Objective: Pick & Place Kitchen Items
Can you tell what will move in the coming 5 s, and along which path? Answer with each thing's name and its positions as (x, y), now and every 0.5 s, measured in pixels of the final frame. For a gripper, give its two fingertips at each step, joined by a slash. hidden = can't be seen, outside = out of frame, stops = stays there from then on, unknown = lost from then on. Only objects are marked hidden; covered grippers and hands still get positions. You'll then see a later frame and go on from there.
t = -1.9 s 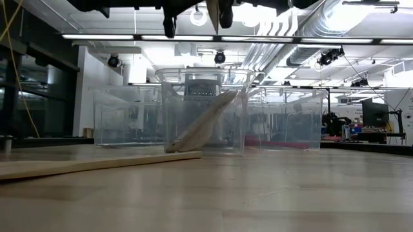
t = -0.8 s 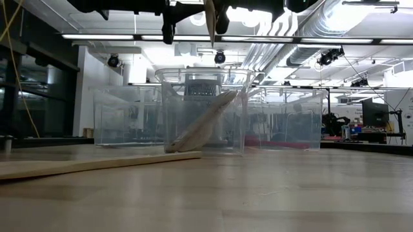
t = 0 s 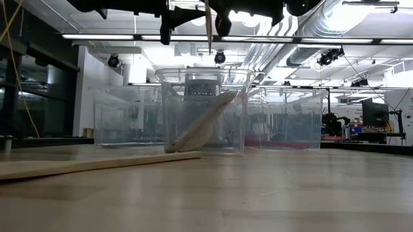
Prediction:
wooden spoon: (208, 21) (204, 47) (205, 57) (207, 63) (200, 79) (203, 115) (204, 119) (205, 123) stops
robot's left gripper: (206, 11)/outside (184, 12)/outside (156, 3)/outside (142, 1)/outside (135, 2)/outside (134, 3)/outside (130, 1)/outside (127, 21)/(129, 14) (84, 42)/(72, 24) (44, 54)/(19, 29) outside
robot's right gripper: outside (201, 27)/(202, 33) (205, 35)/(208, 40) (211, 42)/(215, 46) (209, 58)/(214, 63) (210, 63)/(219, 70) (210, 51)/(222, 61) (234, 32)/(244, 42) (255, 14)/(263, 25) (265, 13)/(271, 25) (266, 8)/(272, 20)

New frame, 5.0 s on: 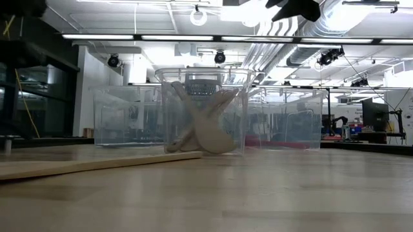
wooden spoon: hidden hidden hidden hidden hidden hidden hidden hidden hidden (55, 32) (121, 23)
robot's left gripper: outside outside outside outside outside outside outside outside outside (104, 5)/outside outside
robot's right gripper: (266, 8)/(272, 20) (269, 4)/(274, 17) (268, 5)/(274, 18) (270, 7)/(276, 20) (271, 8)/(278, 21) (272, 8)/(278, 21) (272, 8)/(278, 21) (273, 7)/(278, 21) (275, 9)/(279, 21) (275, 9)/(278, 20) (279, 2)/(278, 16)

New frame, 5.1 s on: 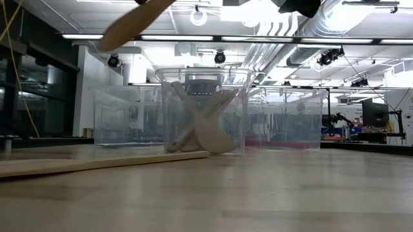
wooden spoon: (138, 21) (169, 19) (194, 17) (198, 13) (202, 9) (203, 7) (206, 8) (210, 13) (215, 17) (237, 32) (265, 49)
robot's right gripper: outside/(279, 14) outside outside outside outside outside outside outside outside outside (257, 26)/(260, 29)

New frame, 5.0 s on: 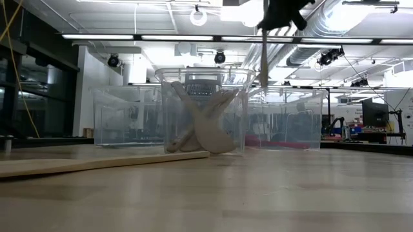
wooden spoon: (265, 49) (280, 85) (289, 107) (290, 113) (287, 130) stops
robot's left gripper: outside (144, 13)/(152, 11) (138, 24)/(146, 24) (140, 28)/(147, 27) (140, 30)/(146, 28) (133, 41)/(139, 33) (128, 43)/(134, 31) (130, 48)/(135, 35) stops
robot's right gripper: (257, 26)/(260, 29) (273, 62)/(277, 63) (271, 83)/(275, 83) (271, 85)/(277, 85) (266, 78)/(276, 78) (267, 56)/(276, 59) (267, 48)/(275, 52) (266, 47)/(274, 52) (267, 48)/(275, 52) (261, 66)/(271, 70) (260, 103)/(270, 103)

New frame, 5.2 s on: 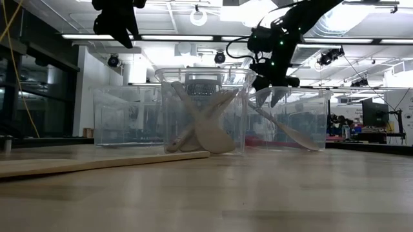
wooden spoon: (287, 130) (287, 130) (288, 129) (287, 112) (278, 83) (266, 52) (252, 30) (222, 43) (197, 65) (191, 104) (189, 122)
robot's left gripper: (131, 49)/(136, 37) (130, 49)/(136, 37) (130, 49)/(136, 37) (130, 49)/(136, 37) (131, 49)/(137, 37) (132, 48)/(138, 37) (137, 36)/(142, 25) (145, 35)/(147, 22) (129, 24)/(128, 12) (125, 25)/(123, 12) (123, 27)/(122, 15)
robot's right gripper: (259, 107)/(271, 106) (261, 118)/(273, 118) (264, 119)/(267, 118) (264, 105)/(267, 105) (267, 59)/(270, 61) (262, 21)/(264, 25) (249, 1)/(251, 5) (221, 2)/(224, 8) (198, 40)/(203, 45) (195, 45)/(202, 52) (196, 42)/(206, 53)

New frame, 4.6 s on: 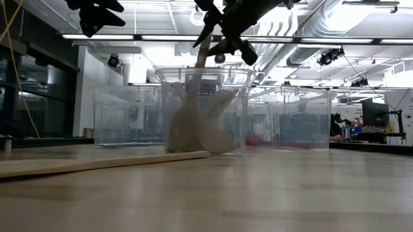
wooden spoon: (190, 112) (189, 124) stops
flat wooden spatula: (92, 164) (92, 164) (92, 164) (92, 164) (92, 164) (92, 164) (92, 164) (92, 164) (92, 164) (91, 165) (92, 152)
robot's left gripper: (125, 25)/(123, 12) (122, 28)/(121, 16) (121, 37)/(119, 22) (115, 63)/(119, 37) (114, 69)/(128, 41) (107, 104)/(128, 95) (99, 143)/(121, 145) (90, 166)/(111, 174) (80, 181)/(94, 189) (71, 184)/(77, 188) (71, 158)/(76, 158)
robot's right gripper: (196, 46)/(203, 55) (198, 38)/(208, 49) (233, 14)/(242, 23) (266, 6)/(273, 14) (283, 16)/(289, 21) (284, 17)/(289, 22) (284, 16)/(289, 22) (284, 17)/(289, 22) (285, 17)/(289, 22) (286, 17)/(290, 22) (291, 11)/(295, 17)

